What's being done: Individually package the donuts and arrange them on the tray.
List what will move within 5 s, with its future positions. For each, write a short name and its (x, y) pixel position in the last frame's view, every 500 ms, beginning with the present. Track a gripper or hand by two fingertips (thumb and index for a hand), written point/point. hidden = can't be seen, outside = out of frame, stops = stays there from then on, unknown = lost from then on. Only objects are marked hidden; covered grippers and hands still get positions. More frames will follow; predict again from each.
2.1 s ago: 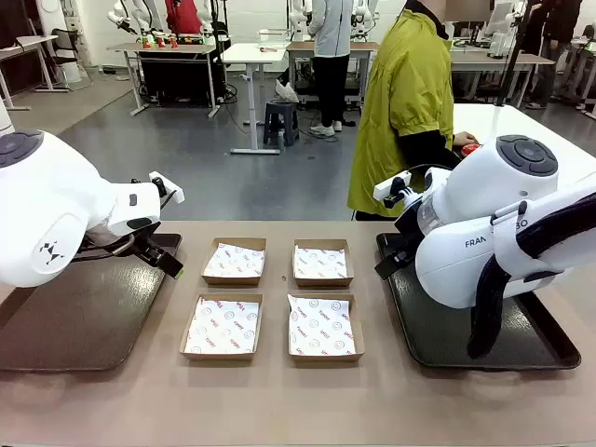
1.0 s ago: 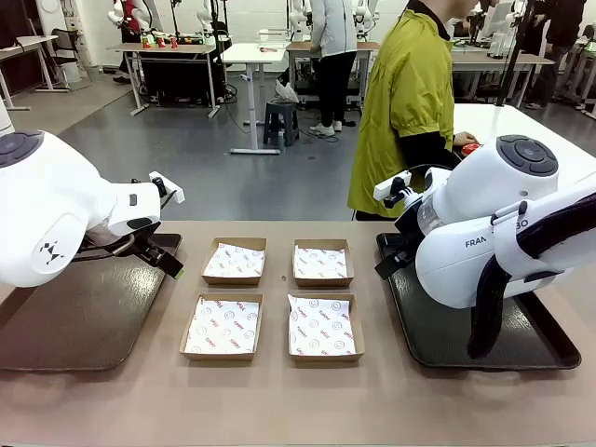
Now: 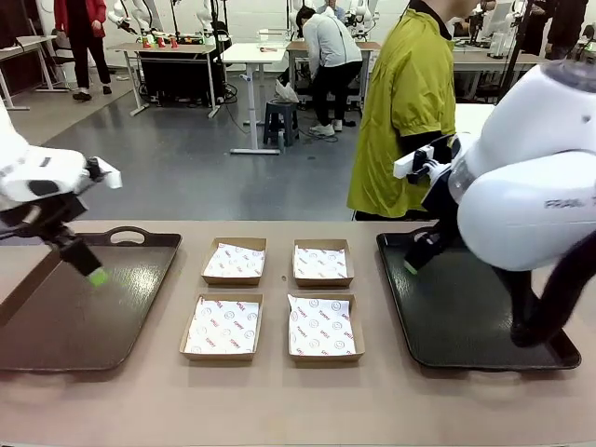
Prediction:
small black serving tray: hidden hidden (488, 163) (454, 159) (415, 155) (348, 158) (298, 161) (287, 171) (284, 180) (275, 187) (274, 196)
dark purple donut with pastel sprinkles: hidden hidden (459, 156) (427, 149) (391, 143) (329, 143) (286, 144) (275, 152) (273, 159) (259, 167) (256, 176)
red glazed donut: hidden (478, 146) (482, 148) (452, 144) (421, 142) (362, 146) (321, 148) (314, 157) (316, 165) (303, 171) (301, 179)
yellow sprinkled donut: hidden hidden (490, 166) (450, 162) (402, 157) (329, 156) (278, 158) (263, 168) (259, 179) (248, 187) (248, 197)
chocolate sprinkled donut: hidden hidden hidden (468, 156) (435, 156) (365, 160) (315, 163) (303, 174) (304, 185) (296, 192) (297, 200)
hand on the left: outside outside (456, 170)/(451, 179) (413, 160)/(407, 168) (366, 148)/(359, 155) (298, 145)/(291, 153) (251, 145)/(244, 152) (236, 152)/(228, 159) (229, 160)/(222, 168) (212, 169)/(205, 177) (209, 177)/(200, 186)
hand on the right: outside (480, 130)/(485, 133) (486, 135)/(493, 138) (477, 142)/(485, 143) (452, 146)/(460, 150) (392, 153)/(401, 159) (349, 155)/(358, 163) (344, 158)/(353, 172) (350, 161)/(360, 181) (338, 170)/(351, 187) (333, 180)/(349, 193)
robot's left gripper: (105, 282)/(81, 259) (76, 281)/(53, 258) (81, 271)/(63, 264) (8, 193)/(25, 235) outside outside stops
robot's right gripper: (443, 243)/(410, 268) (480, 252)/(446, 281) (474, 258)/(437, 270) (504, 226)/(490, 196) (551, 246)/(549, 210) outside outside stops

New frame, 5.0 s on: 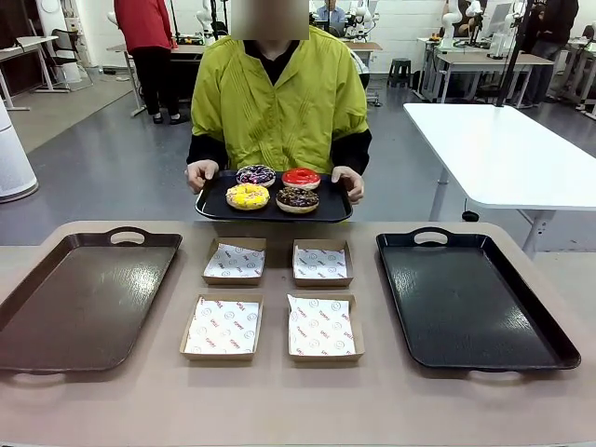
small black serving tray: (274, 196) (283, 187) (293, 178) (297, 173) stops
dark purple donut with pastel sprinkles: (256, 176) (264, 169) (274, 161) (278, 157) stops
red glazed donut: (301, 179) (308, 171) (316, 163) (319, 158) stops
yellow sprinkled donut: (248, 197) (257, 188) (268, 178) (273, 172) stops
chocolate sprinkled donut: (297, 200) (305, 191) (314, 181) (317, 175) stops
hand on the left: (209, 177)/(200, 186) (220, 172)/(213, 180) (232, 168)/(225, 174) (238, 166)/(230, 172) stops
hand on the right: (333, 180)/(349, 193) (339, 173)/(356, 185) (346, 169)/(361, 177) (352, 168)/(363, 173) (355, 169)/(364, 173) (357, 170)/(364, 174) (357, 171)/(364, 175) (359, 171)/(366, 175) stops
robot's left gripper: outside outside outside (89, 126)/(76, 168) (183, 196)/(147, 211) (211, 244)/(174, 247) (219, 249)/(182, 250) (217, 249)/(180, 250) (224, 255)/(187, 255) (214, 259)/(204, 259) (211, 260)/(208, 260)

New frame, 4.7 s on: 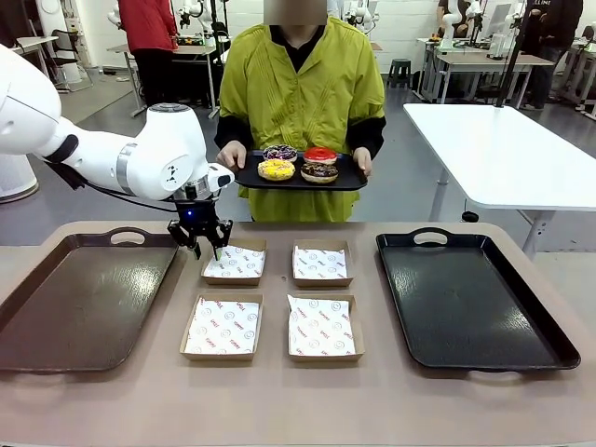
small black serving tray: (301, 170) (301, 170) (300, 172) (299, 173) (300, 174) (301, 175) (302, 175) (302, 175) (302, 178) (297, 189) (293, 191)
dark purple donut with pastel sprinkles: (280, 154) (280, 154) (280, 154) (280, 155) (279, 156) (274, 136) (251, 159) (227, 188) (231, 192) (231, 192) (186, 181)
red glazed donut: (320, 156) (319, 156) (319, 156) (319, 156) (320, 158) (321, 159) (321, 159) (321, 159) (320, 163) (315, 173) (313, 175)
yellow sprinkled donut: (276, 170) (276, 170) (275, 171) (274, 173) (274, 175) (276, 175) (277, 175) (277, 176) (277, 180) (272, 189) (269, 192)
chocolate sprinkled donut: (319, 172) (319, 171) (318, 173) (317, 175) (318, 177) (319, 178) (319, 179) (320, 179) (319, 181) (316, 190) (314, 193)
paper-lined cardboard box: (235, 262) (232, 263) (229, 232) (226, 201) (225, 188) (226, 187) (226, 187) (225, 191) (226, 190) (226, 190) (178, 181)
hand on the left: (241, 166)/(234, 171) (241, 166)/(234, 171) (247, 157)/(248, 157) (252, 148)/(262, 142) (264, 158)/(279, 155) (261, 142)/(276, 141) (233, 156)/(248, 157) (202, 188)/(213, 196) (232, 145)/(244, 139) (239, 171)/(232, 177) (230, 184)/(223, 190)
hand on the right: (362, 169)/(367, 174) (361, 168)/(367, 174) (361, 169)/(367, 175) (361, 170)/(366, 176) (361, 172)/(367, 178) (361, 174)/(368, 180) (361, 173)/(368, 180) (362, 172)/(368, 178) (361, 174)/(368, 181) (358, 183)/(364, 190) (356, 186)/(362, 192)
robot's left gripper: (216, 258)/(202, 258) (210, 262)/(208, 262) (209, 254)/(209, 254) (200, 195)/(200, 195) (197, 180)/(197, 180) (198, 180)/(198, 180) (198, 180)/(198, 180) (198, 180)/(198, 180) (198, 180)/(198, 180) (198, 180)/(198, 180) (151, 174)/(150, 174)
robot's right gripper: outside outside outside outside outside outside outside outside outside outside (571, 221)/(562, 181)

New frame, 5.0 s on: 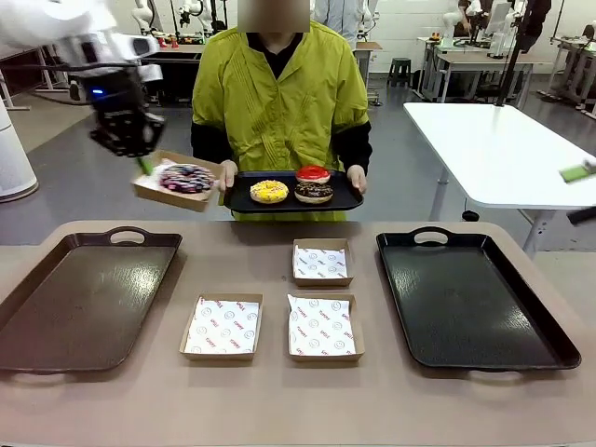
small black serving tray: (293, 191) (293, 186) (297, 180) (299, 177) (302, 175) (298, 175) stops
dark purple donut with pastel sprinkles: (186, 181) (109, 204) (104, 230) (105, 229) (105, 227) (118, 237) (129, 244) (133, 247) (137, 249) stops
red glazed donut: (313, 175) (313, 171) (318, 166) (319, 164) (320, 162) (318, 161) stops
yellow sprinkled donut: (269, 192) (268, 185) (272, 179) (275, 176) (277, 174) (275, 174) stops
chocolate sprinkled donut: (314, 193) (313, 186) (317, 180) (318, 178) (320, 176) (318, 175) stops
paper-lined cardboard box: (178, 181) (100, 201) (96, 226) (96, 225) (97, 224) (110, 233) (122, 241) (125, 244) (129, 247) (131, 250) (131, 252)
hand on the left: (230, 184)/(223, 190) (229, 180)/(222, 187) (235, 172)/(228, 180) (237, 170)/(230, 178) (239, 169)/(233, 177) (237, 168)/(231, 175) stops
hand on the right: (356, 186)/(362, 192) (356, 181)/(362, 187) (359, 175)/(365, 182) (361, 173)/(367, 179) (363, 171)/(369, 177) outside outside outside outside outside outside
robot's left gripper: (151, 174)/(150, 174) (69, 192)/(69, 192) (67, 218)/(67, 218) (67, 216)/(67, 216) (68, 216)/(68, 216) (93, 222)/(92, 222) (98, 234)/(97, 234) (101, 240)/(101, 240) (105, 239)/(105, 239) stops
robot's right gripper: (571, 221)/(562, 181) (479, 175)/(448, 148) (426, 204)/(388, 191) (424, 208)/(386, 195) (423, 208)/(384, 197) (389, 220)/(348, 219) (378, 248)/(338, 245) (365, 260)/(326, 258) (367, 260)/(329, 258) (367, 260)/(329, 257) (369, 264)/(332, 261)

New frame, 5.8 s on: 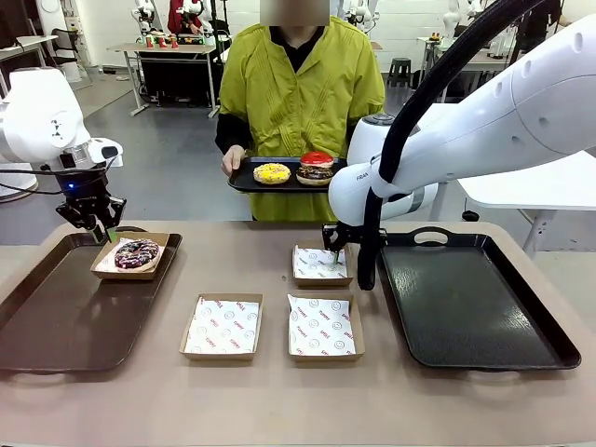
red glazed donut: (317, 160) (315, 160) (315, 158) (315, 157) (315, 158) (313, 159) (307, 149) (301, 138) (325, 192) (328, 206) (328, 206)
yellow sprinkled donut: (272, 173) (270, 173) (269, 172) (269, 172) (268, 174) (266, 175) (269, 178) (271, 181) stops
paper-lined cardboard box: (322, 263) (322, 263) (321, 263) (327, 245) (337, 221) (334, 207) stops
hand on the left: (236, 168)/(229, 175) (234, 167)/(227, 174) (234, 166)/(227, 173) (229, 159)/(222, 174) (273, 143)/(286, 132) (306, 165)/(323, 167) (297, 156)/(314, 156) (287, 146)/(304, 145) (307, 205)/(320, 204) (308, 201)/(320, 198) (261, 184)/(262, 187)
robot's left gripper: (120, 238)/(92, 239) (124, 237)/(88, 239) (126, 236)/(88, 239) (96, 196)/(70, 219) (11, 188)/(0, 229) (1, 193)/outside stops
robot's right gripper: (356, 265)/(340, 263) (350, 264)/(347, 264) (348, 264)/(348, 264) (356, 242)/(356, 242) (370, 216)/(369, 216) (368, 201)/(367, 200) stops

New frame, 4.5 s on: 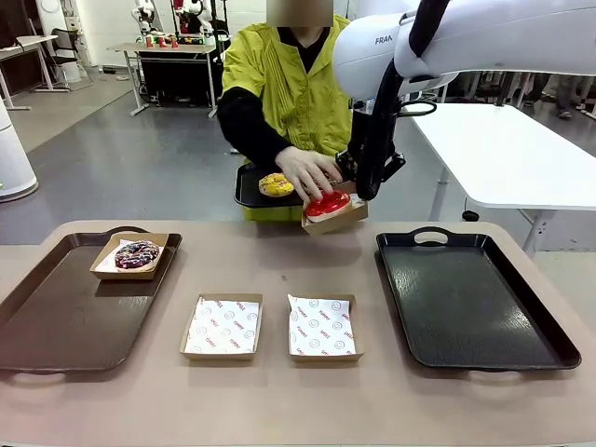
small black serving tray: (301, 184) (296, 183) (289, 184) (281, 187) (283, 185) (290, 182) (298, 180) stops
red glazed donut: (328, 206) (328, 206) (340, 201) (370, 190) (410, 209) (426, 225) (424, 233) (424, 232) (424, 232) (423, 234) (421, 246)
yellow sprinkled donut: (277, 185) (273, 184) (266, 184) (257, 188) (258, 185) (265, 182) (273, 180) (277, 179) stops
chocolate sprinkled donut: (320, 183) (316, 183) (310, 185) (302, 188) (304, 185) (310, 182) (318, 181) stops
paper-lined cardboard box: (334, 208) (334, 208) (348, 203) (381, 192) (422, 209) (437, 225) (435, 232) (435, 231) (435, 231) (434, 233) (431, 245)
hand on the left: (308, 201)/(320, 198) (261, 184)/(262, 187) (228, 176)/(222, 183) (218, 181)/(212, 188) (219, 179)/(213, 186) (226, 176)/(220, 182) (235, 173)/(229, 180) (238, 172)/(233, 180) stops
hand on the right: outside outside (350, 171)/(357, 179) (345, 178)/(352, 187) (347, 177)/(353, 185) (353, 175)/(359, 182) (361, 174)/(367, 181) stops
robot's left gripper: (1, 194)/outside (1, 194)/outside (1, 194)/outside (17, 178)/(2, 221) (85, 191)/(49, 220) (141, 237)/(95, 252) (180, 277)/(132, 283) (200, 313)/(153, 313) (200, 312)/(153, 312) (201, 312)/(154, 312) (208, 321)/(160, 322)
robot's right gripper: (367, 200)/(366, 200) (367, 200)/(366, 200) (367, 200)/(366, 200) (398, 184)/(397, 184) (462, 202)/(461, 202) (465, 223)/(464, 223) (463, 226)/(463, 226) (463, 226)/(463, 226) (463, 226)/(463, 226) (463, 226)/(463, 226) (459, 241)/(458, 241)

